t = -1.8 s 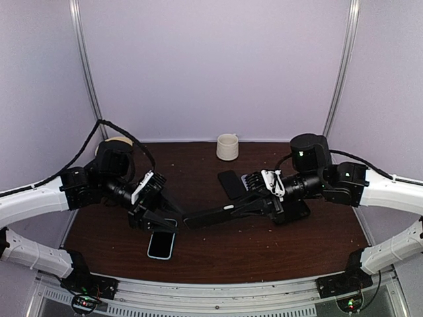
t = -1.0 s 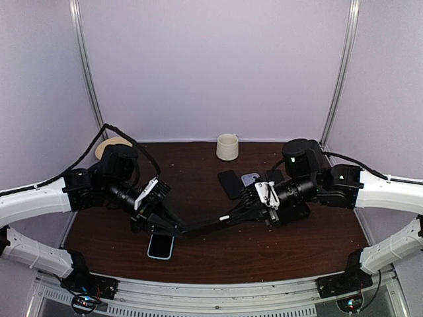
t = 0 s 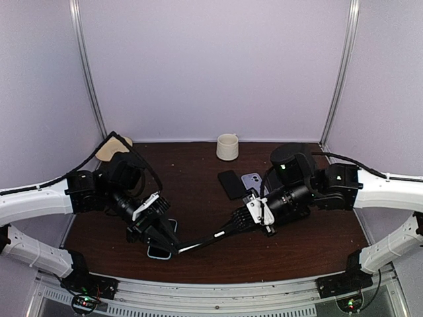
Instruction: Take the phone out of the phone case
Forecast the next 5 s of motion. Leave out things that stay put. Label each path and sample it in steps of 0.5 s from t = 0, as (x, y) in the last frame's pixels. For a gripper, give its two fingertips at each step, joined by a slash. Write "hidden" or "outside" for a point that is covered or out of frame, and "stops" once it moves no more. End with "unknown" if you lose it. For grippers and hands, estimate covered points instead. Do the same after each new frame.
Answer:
black phone with silver edge: (203, 242) (201, 246) (199, 250) (199, 254) (199, 253) (201, 244) (203, 227) (213, 201) (228, 182) (217, 186) (207, 181)
black phone case: (204, 240) (202, 244) (200, 248) (199, 251) (200, 250) (201, 242) (204, 225) (214, 198) (229, 179) (219, 183) (209, 178)
robot's left gripper: (182, 246)/(178, 251) (180, 250)/(176, 254) (178, 253)/(174, 257) (176, 257)/(173, 261) (177, 251)/(174, 255) (178, 243)/(175, 247) (178, 206)/(176, 222) (176, 182)/(177, 203) (172, 181)/(172, 199) (169, 181)/(166, 197) (168, 175)/(167, 189)
robot's right gripper: (223, 235)/(221, 233) (220, 239)/(219, 236) (219, 242)/(217, 240) (217, 247)/(215, 244) (217, 244)/(216, 242) (218, 240)/(217, 238) (219, 228)/(219, 226) (228, 200)/(228, 198) (245, 185)/(246, 183) (236, 189)/(236, 187) (227, 176)/(227, 174)

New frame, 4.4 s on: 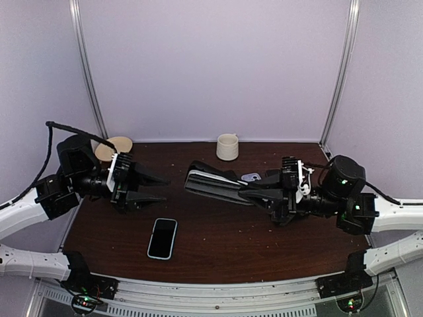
black phone with silver edge: (219, 188) (209, 182) (199, 177) (189, 172) (187, 175) (185, 176) (185, 177) (184, 176) (182, 174) (196, 171) (202, 184)
black phone case: (221, 184) (211, 179) (201, 174) (191, 169) (189, 172) (187, 174) (187, 174) (186, 173) (184, 171) (198, 168) (203, 181)
robot's left gripper: (169, 182)/(167, 199) (168, 176)/(166, 190) (168, 170)/(166, 187) (172, 176)/(168, 192) (173, 175)/(168, 191) (174, 175)/(167, 193) (173, 176)/(166, 193) (171, 175)/(166, 189) (169, 171)/(165, 184) (161, 161)/(163, 179) (159, 185)/(155, 204)
robot's right gripper: (240, 190)/(240, 188) (226, 183)/(226, 180) (223, 174)/(222, 172) (211, 174)/(210, 172) (208, 177)/(208, 175) (208, 178)/(207, 176) (208, 179)/(207, 177) (204, 180)/(204, 178) (202, 178)/(202, 177) (213, 172)/(213, 170) (223, 189)/(223, 186)

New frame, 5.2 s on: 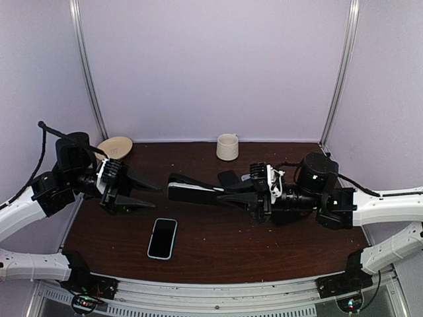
black phone with silver edge: (201, 194) (196, 197) (193, 194) (192, 190) (195, 199) (200, 216) (202, 225) (201, 226) (200, 228) (199, 231) (198, 232)
black phone case: (202, 191) (197, 193) (194, 190) (193, 186) (197, 195) (203, 213) (206, 223) (205, 224) (204, 226) (203, 228) (202, 229)
robot's left gripper: (160, 190)/(156, 206) (161, 192)/(156, 208) (166, 189)/(163, 202) (168, 189)/(168, 192) (171, 195)/(171, 198) (180, 217)/(179, 219) (181, 223)/(181, 225) (182, 224)/(181, 226) (181, 225)/(180, 228) (180, 228)/(179, 231) (179, 229)/(178, 231)
robot's right gripper: (218, 196)/(218, 194) (212, 200)/(212, 197) (210, 196)/(210, 193) (205, 191)/(205, 189) (204, 219)/(205, 187) (209, 213)/(219, 186) (193, 209)/(201, 190) (188, 211)/(192, 201) (186, 213)/(190, 205) (187, 217)/(189, 210) (186, 219)/(187, 216)

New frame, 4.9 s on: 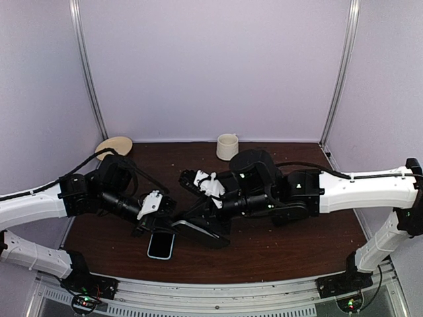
black phone with silver edge: (198, 232) (198, 231) (198, 230) (198, 229) (197, 227) (197, 225) (195, 222) (191, 209) (187, 192) stops
black phone case: (202, 229) (202, 228) (203, 226) (204, 225) (205, 223) (207, 222) (227, 233) (245, 235) (260, 231) stops
robot's left gripper: (179, 229)/(178, 231) (179, 227)/(178, 229) (179, 225)/(179, 228) (179, 223)/(179, 226) (178, 222)/(178, 224) (178, 220)/(178, 222) (173, 217)/(173, 220) (172, 207)/(172, 209) (168, 193)/(168, 195) stops
robot's right gripper: (186, 219)/(187, 215) (187, 219)/(187, 217) (189, 219)/(189, 217) (190, 219)/(191, 217) (192, 218)/(193, 216) (195, 219)/(195, 217) (213, 229)/(214, 227) (236, 224)/(237, 223) (253, 211)/(254, 210) (252, 209)/(257, 207) (251, 188)/(266, 179)

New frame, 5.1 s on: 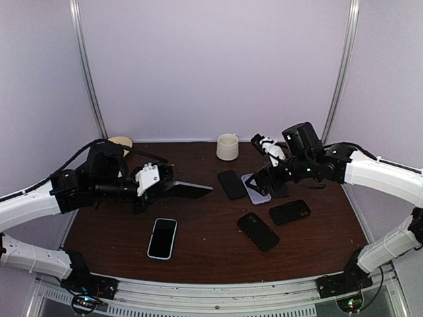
black phone with silver edge: (187, 190) (193, 177) (199, 166) (202, 164) (202, 165) (204, 165) (211, 177) (213, 187) (213, 190) (212, 193) (212, 193)
robot's left gripper: (169, 190)/(170, 193) (176, 176)/(177, 177) (182, 165)/(183, 165) (185, 166)/(186, 166) (186, 167)/(186, 167) (185, 167)/(188, 166) (160, 149)/(177, 155) (139, 141)/(162, 150) (139, 141)/(161, 151) (138, 142)/(161, 152) (132, 148)/(157, 158)
robot's right gripper: (246, 184)/(264, 169) (228, 192)/(244, 165) (207, 187)/(220, 155) (195, 180)/(208, 148) (194, 178)/(203, 155) (195, 178)/(205, 155) (200, 181)/(216, 166) (203, 186)/(220, 180) (206, 195)/(223, 191) (206, 191)/(222, 188) (202, 190)/(221, 186)

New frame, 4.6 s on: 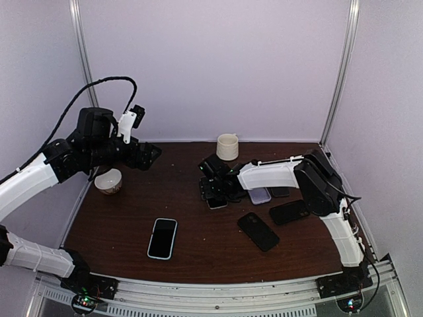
phone in light blue case: (162, 238) (162, 238) (162, 238) (162, 238) (162, 238) (162, 238) (162, 238) (162, 238) (168, 232) (186, 204) (196, 186)
robot's left gripper: (137, 142)/(160, 152) (131, 148)/(156, 159) (128, 186)/(152, 191) (130, 227)/(157, 233) (140, 242)/(166, 248) (144, 247)/(170, 253) (147, 245)/(173, 251) (149, 243)/(175, 249) (154, 233)/(176, 241) (171, 202)/(189, 218) (182, 183)/(196, 203)
robot's right gripper: (205, 190)/(222, 187) (201, 189)/(222, 185) (201, 171)/(225, 167) (225, 170)/(251, 167) (235, 171)/(262, 169) (231, 179)/(257, 177) (228, 184)/(253, 181) (227, 185)/(252, 183) (230, 189)/(256, 187) (235, 179)/(259, 184) (220, 174)/(232, 185)

